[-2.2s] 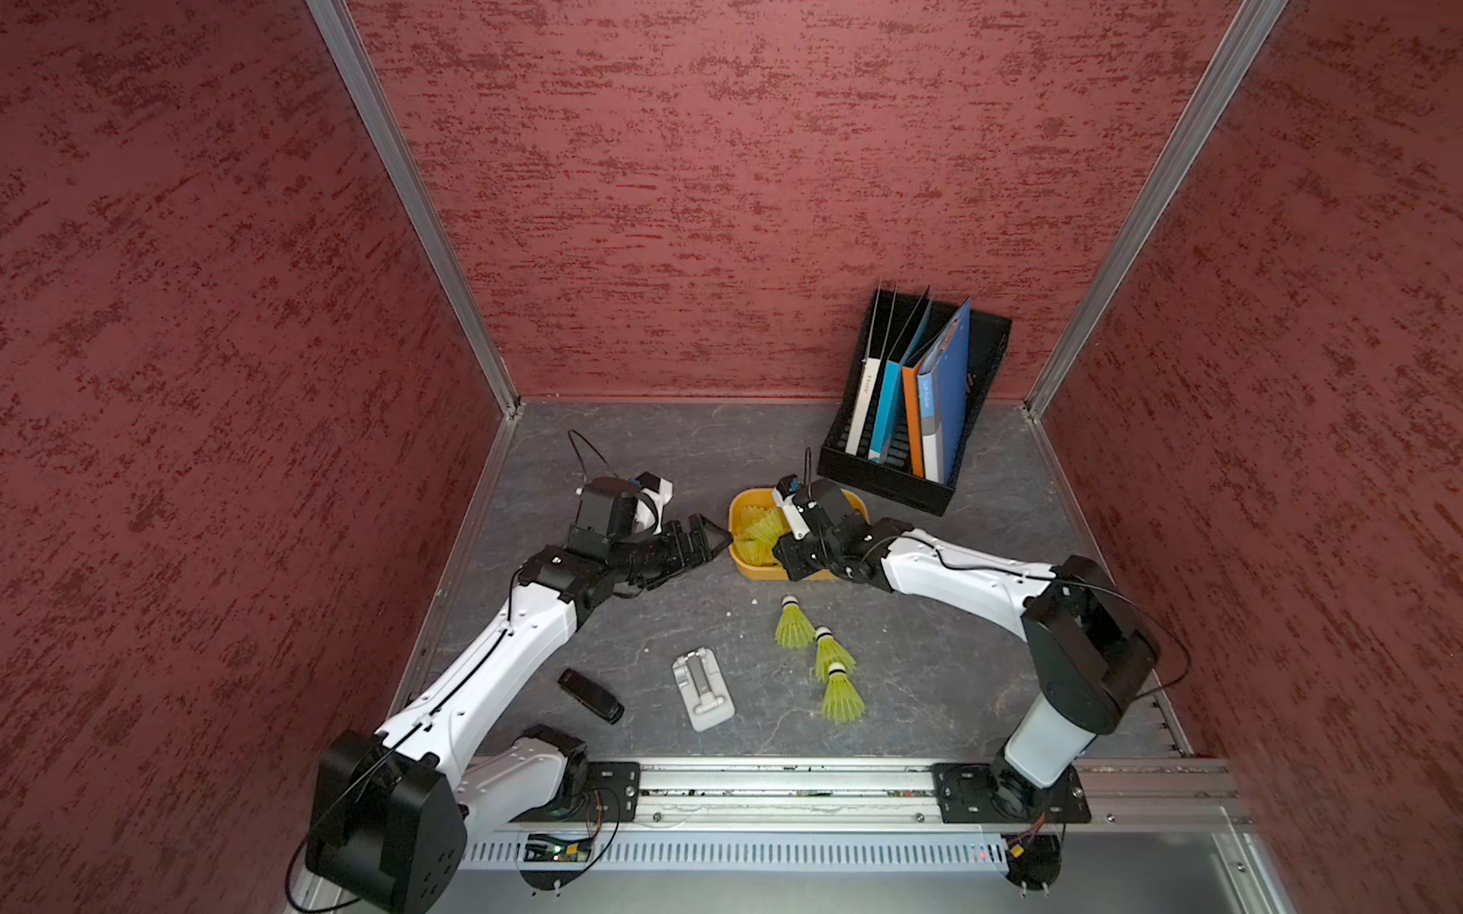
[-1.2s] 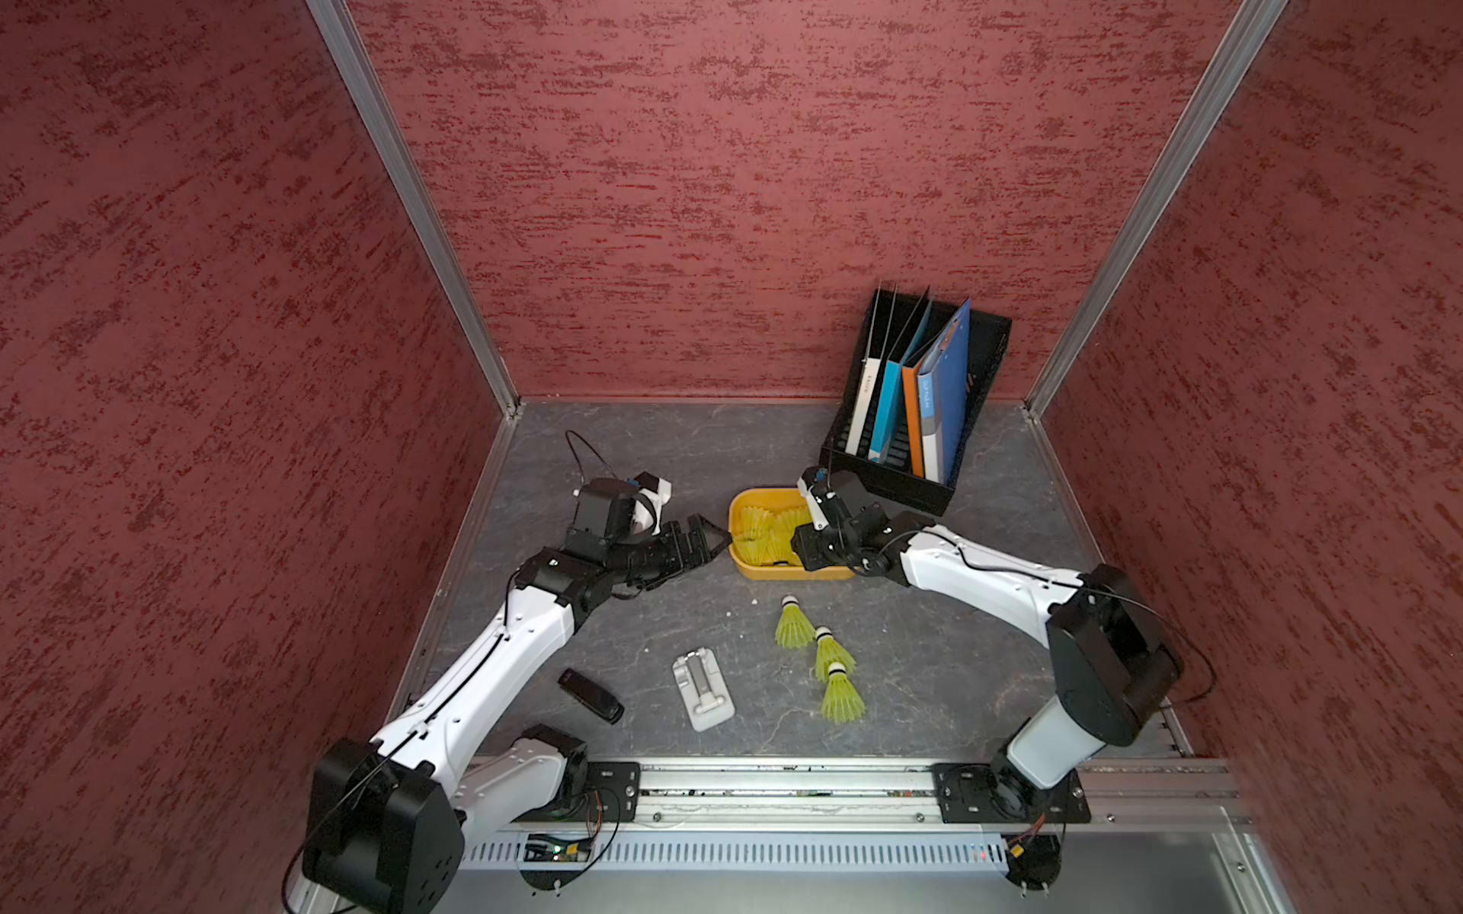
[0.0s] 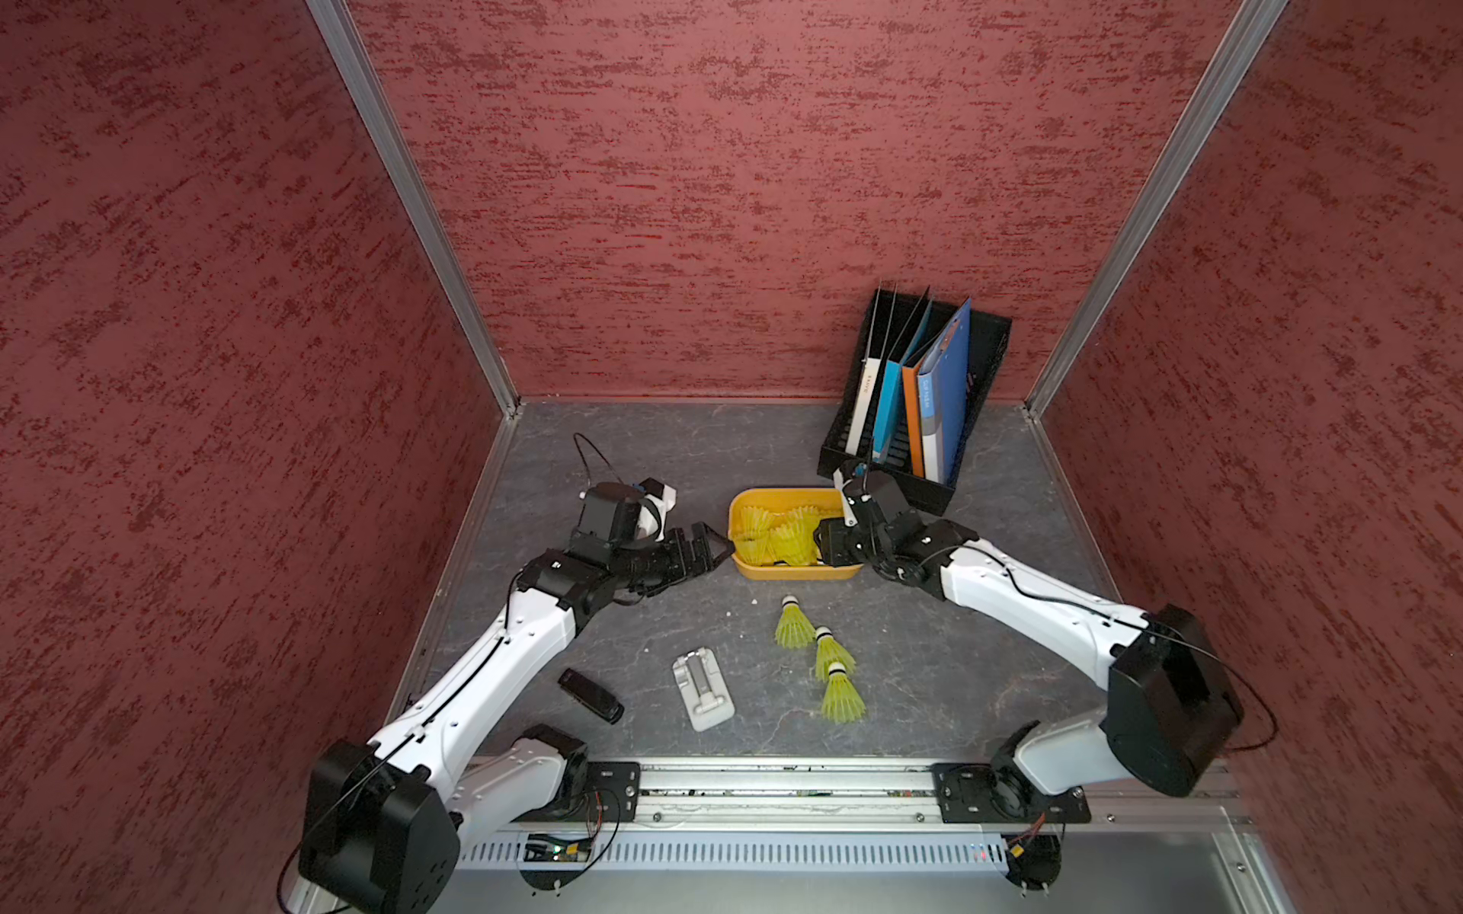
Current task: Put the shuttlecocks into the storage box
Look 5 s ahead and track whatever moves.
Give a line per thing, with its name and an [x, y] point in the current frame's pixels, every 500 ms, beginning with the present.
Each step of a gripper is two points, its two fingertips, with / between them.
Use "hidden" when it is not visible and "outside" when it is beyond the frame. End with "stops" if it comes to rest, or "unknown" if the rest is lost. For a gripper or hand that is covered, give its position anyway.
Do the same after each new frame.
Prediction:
yellow-green shuttlecock: [793, 624] [793, 624] [793, 624] [793, 624] [796, 626] [812, 634] [815, 627] [816, 620] stops
yellow-green shuttlecock: [841, 695] [841, 695] [841, 695] [841, 695] [844, 694] [865, 687] [877, 676] [886, 666] stops
robot's left gripper: [691, 567]/[733, 548] [694, 578]/[741, 572] [732, 582]/[767, 616] [743, 583]/[761, 637] [756, 581]/[764, 636] [790, 590]/[794, 644] [794, 602]/[800, 636] [793, 600]/[798, 637] [792, 599]/[798, 636] [799, 587]/[806, 627] [800, 596]/[804, 622]
robot's right gripper: [816, 535]/[845, 532] [830, 547]/[882, 533] [860, 581]/[913, 564] [858, 601]/[908, 588] [865, 615]/[914, 606] [868, 617]/[917, 610] [867, 623]/[916, 624] [868, 619]/[916, 637] stops

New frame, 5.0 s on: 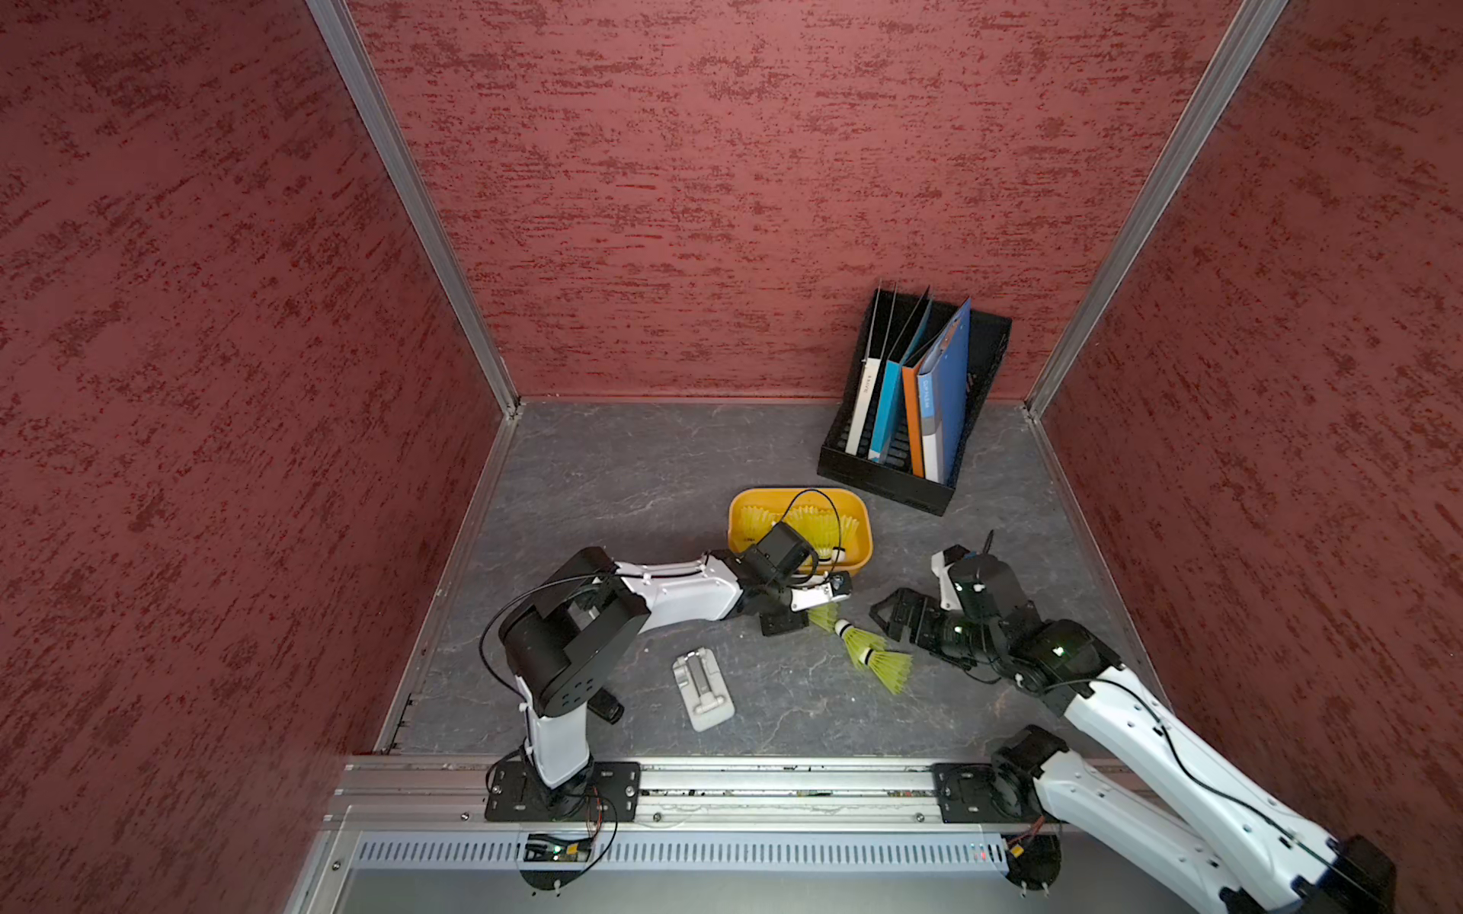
yellow-green shuttlecock: [821, 612] [822, 611] [824, 609] [825, 608] [819, 599] [789, 548] [759, 498] [758, 515] [757, 531] stops
robot's left gripper: [800, 596]/[804, 622] [798, 607]/[802, 630] [806, 600]/[810, 624] [806, 607]/[809, 621] [805, 603]/[809, 617] [803, 570]/[813, 581] [754, 512]/[767, 515] [743, 516]/[755, 516] [745, 519]/[757, 518] [742, 527]/[755, 526] [736, 533]/[766, 530]
robot's right gripper: [872, 612]/[919, 633] [870, 609]/[917, 630] [871, 608]/[917, 630] [870, 608]/[917, 630] [866, 605]/[910, 624] [852, 557]/[890, 570] [817, 515]/[857, 522] [802, 510]/[845, 515] stops

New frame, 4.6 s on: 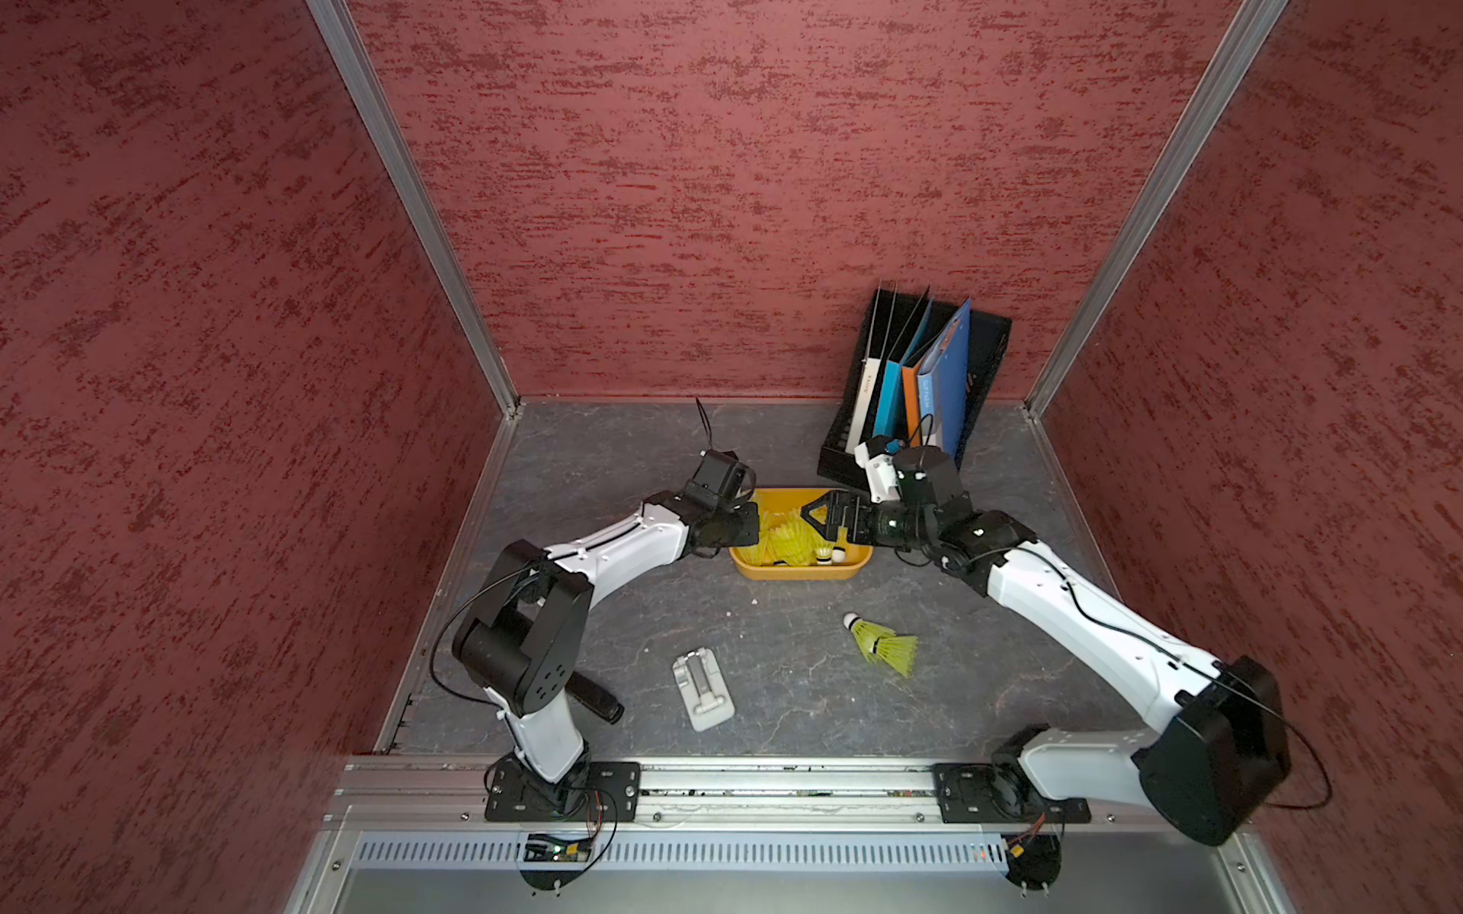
robot's left gripper: [743, 528]/[756, 527] [734, 530]/[764, 528] [714, 507]/[760, 501] [724, 505]/[768, 508] [786, 584]/[814, 614] [815, 616]/[829, 661] [843, 604]/[849, 652] [854, 600]/[853, 647] [858, 609]/[855, 650] [857, 628]/[855, 659] [854, 637]/[853, 653]
robot's right gripper: [804, 511]/[847, 517] [803, 511]/[846, 518] [817, 536]/[868, 536] [853, 565]/[913, 565] [869, 605]/[931, 623] [894, 617]/[952, 654] [910, 600]/[963, 643] [919, 618]/[971, 663] stops

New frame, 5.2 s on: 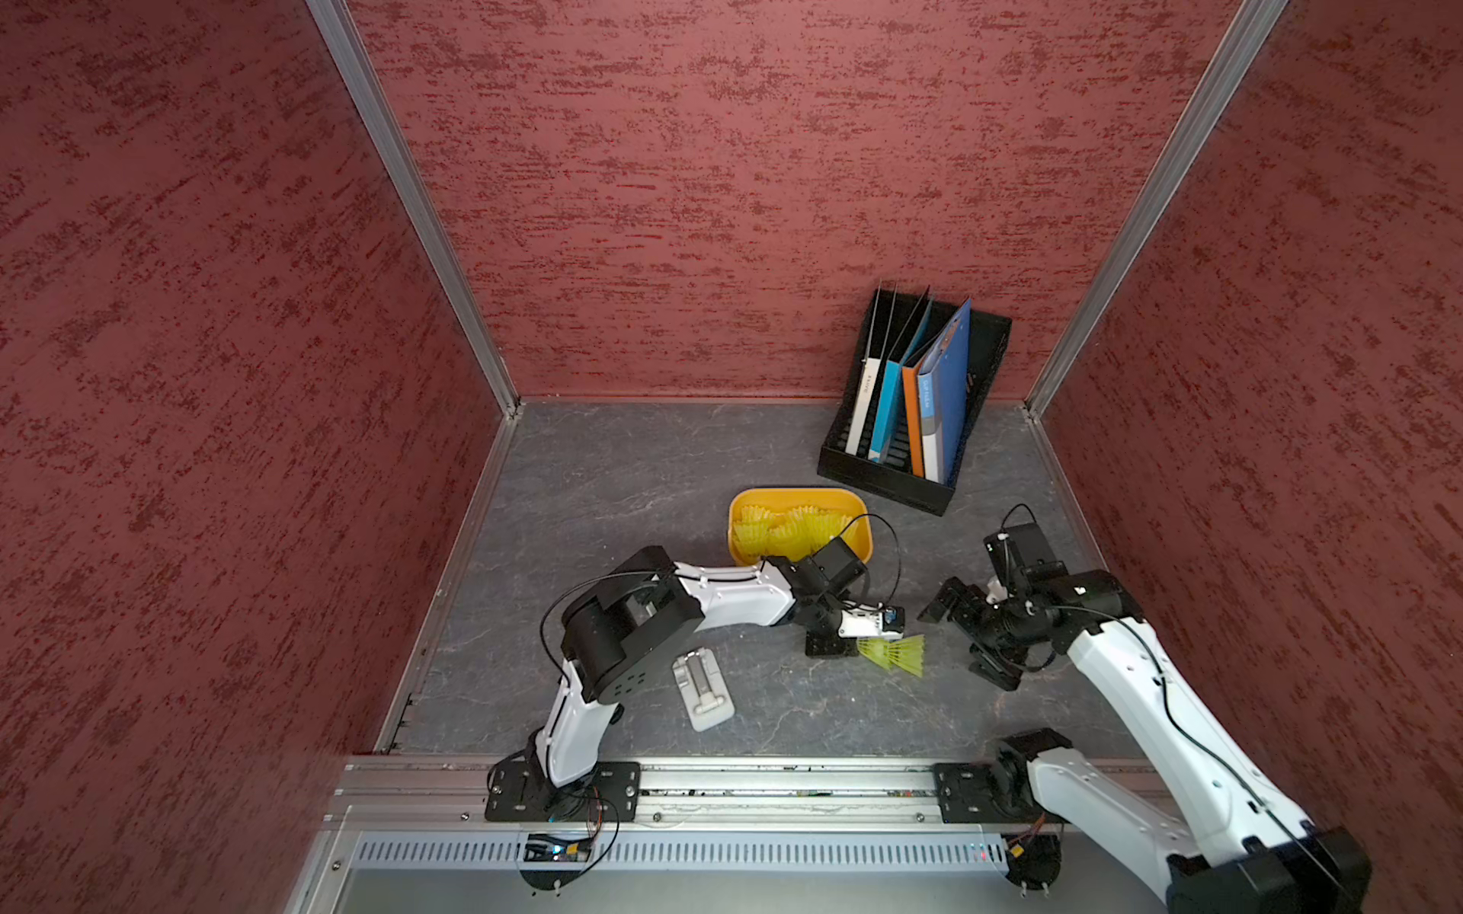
yellow-green shuttlecock: [871, 649] [852, 645] [843, 637] [836, 622] [842, 588] [853, 551] [848, 519] [860, 512] [858, 523] hidden hidden
yellow-green shuttlecock: [901, 654] [882, 648] [874, 639] [873, 632] [871, 608] [869, 583] stops
robot's left gripper: [854, 637]/[853, 653] [833, 636]/[834, 652] [821, 628]/[823, 644] [810, 617]/[814, 632] [802, 608]/[808, 623] [826, 560]/[838, 571] [836, 540]/[850, 542] [848, 535]/[863, 534] [845, 542]/[860, 541] [835, 551]/[868, 548] [835, 539]/[877, 539]
robot's right gripper: [921, 618]/[970, 666] [919, 615]/[968, 662] [915, 608]/[963, 655] [908, 597]/[953, 643] [891, 584]/[932, 625] [893, 551]/[932, 591] [895, 513]/[935, 548] [888, 519]/[929, 553] [889, 518]/[930, 553] [890, 518]/[932, 552] [908, 526]/[951, 562]

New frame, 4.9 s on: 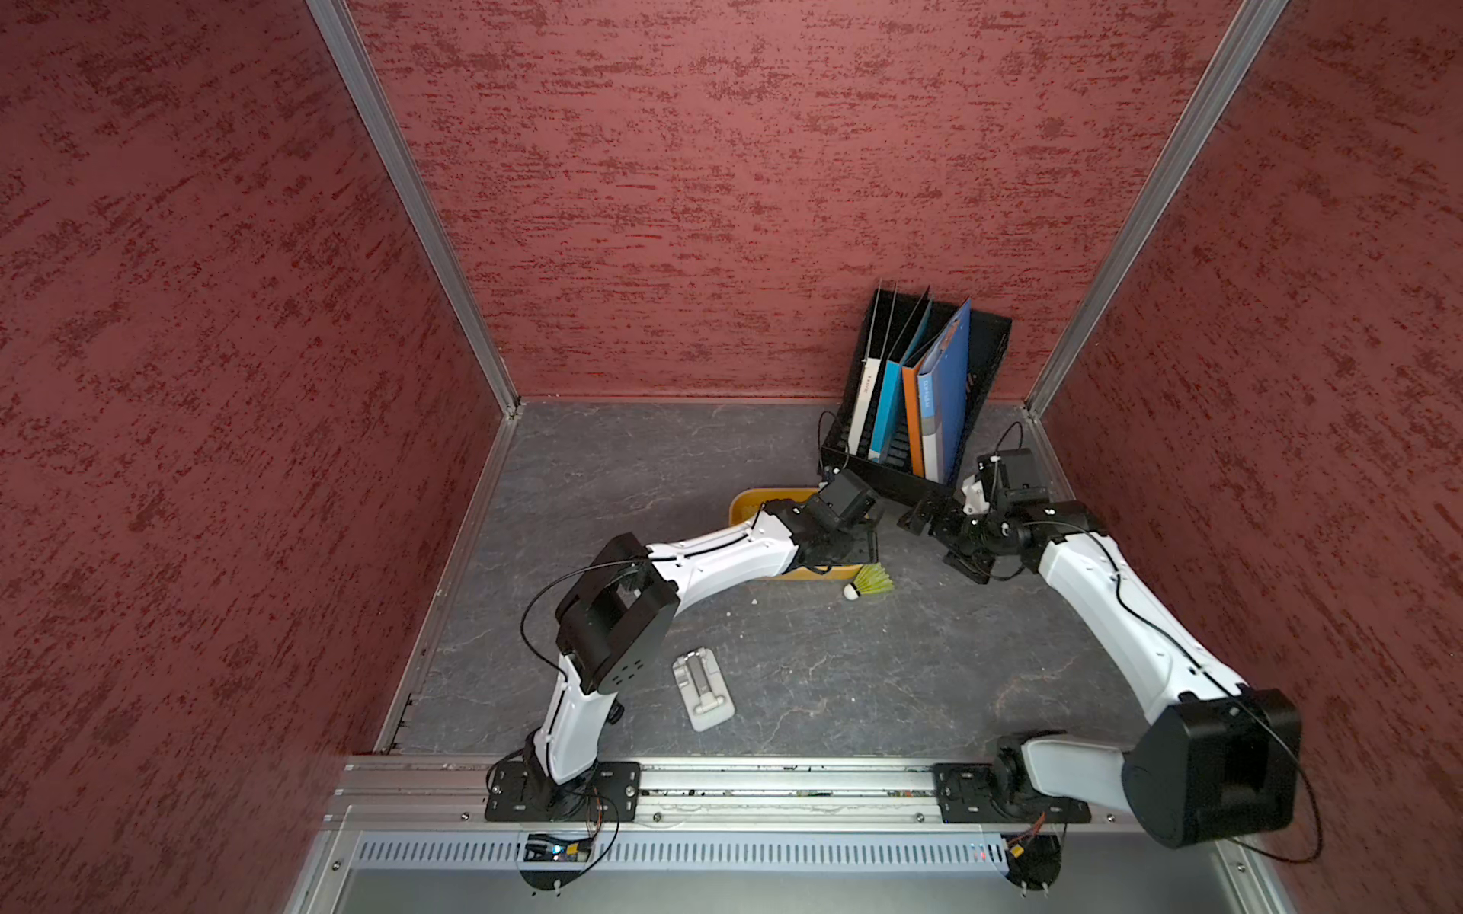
yellow-green shuttlecock: [869, 583] [869, 583] [869, 583] [866, 580] hidden hidden hidden hidden hidden hidden [860, 500]
robot's left gripper: [835, 544]/[874, 544] [801, 502]/[857, 503] [747, 572]/[796, 584] [738, 603]/[784, 613] [735, 602]/[780, 609] [715, 604]/[759, 597] [692, 620]/[731, 598] [689, 618]/[726, 592] [691, 620]/[730, 596] [720, 607]/[761, 590] [761, 546]/[805, 539]
robot's right gripper: [901, 522]/[945, 557] [906, 563]/[941, 594] [864, 585]/[893, 608] [850, 579]/[874, 603] [846, 582]/[866, 605] [846, 583]/[864, 604] [848, 584]/[862, 600] [855, 591]/[866, 603] [866, 593]/[877, 604] [872, 577]/[885, 586] [853, 520]/[868, 524]

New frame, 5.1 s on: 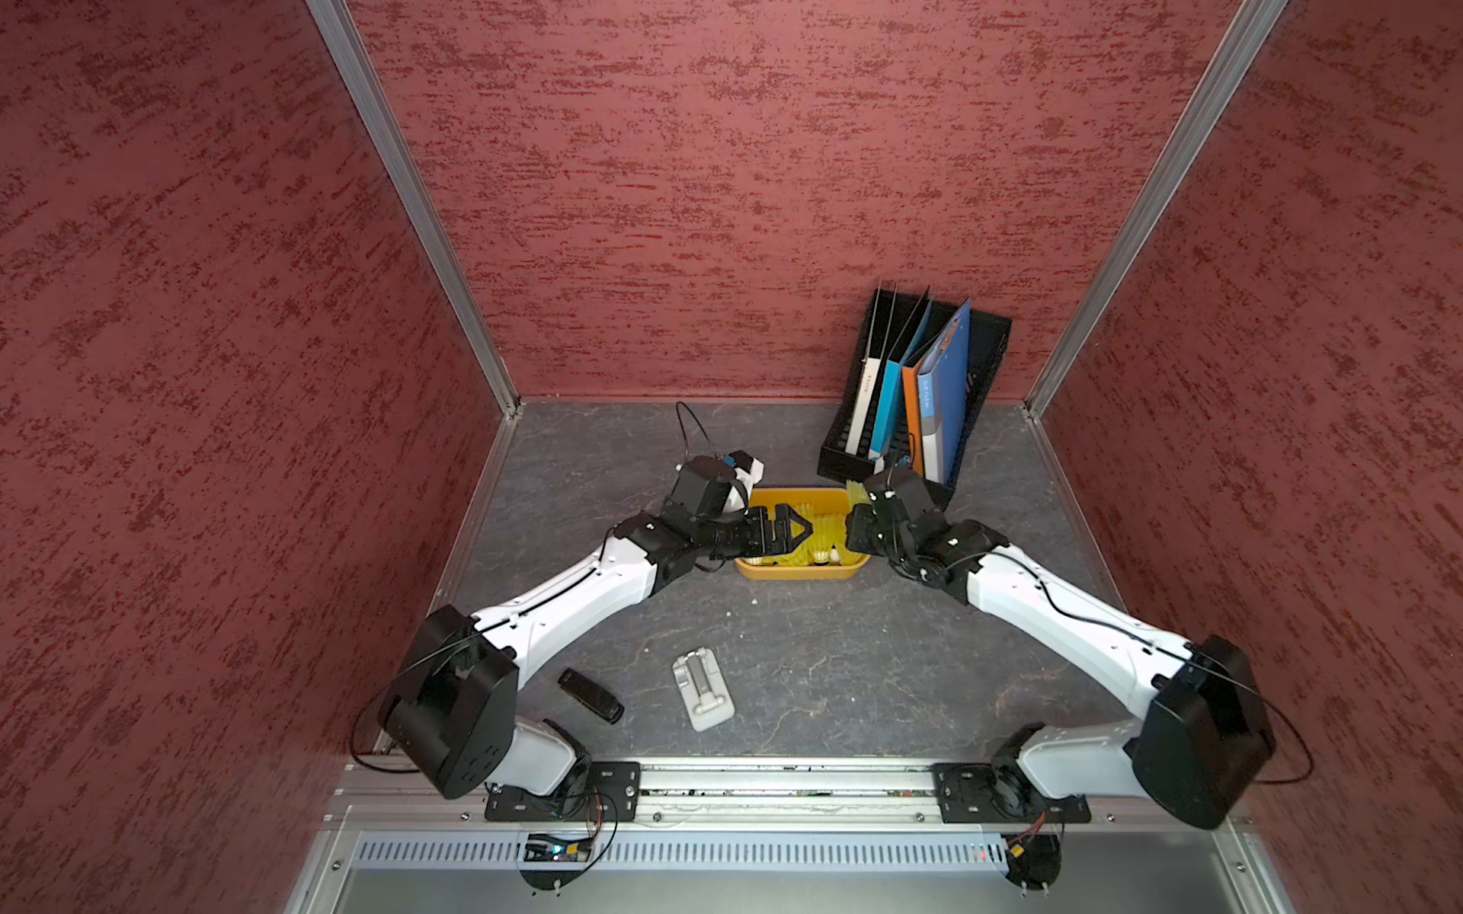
yellow-green shuttlecock: [860, 500] [855, 496] [854, 504] [853, 512] [853, 522] [852, 538] stops
robot's left gripper: [766, 536]/[811, 530] [786, 510]/[833, 509] [792, 516]/[839, 515] [793, 517]/[840, 516] [792, 517]/[839, 516] [791, 520]/[838, 520] [786, 519]/[834, 516] [743, 522]/[791, 515] [630, 530]/[686, 515] [568, 547]/[625, 535] [566, 520]/[619, 512]
robot's right gripper: [850, 519]/[865, 522] [847, 512]/[861, 514] [847, 520]/[862, 521] [849, 526]/[863, 527] [847, 537]/[870, 539] [853, 529]/[880, 531] [858, 517]/[913, 524] [873, 526]/[929, 533] [950, 545]/[1011, 564] [959, 530]/[1019, 545] [949, 512]/[1006, 523]

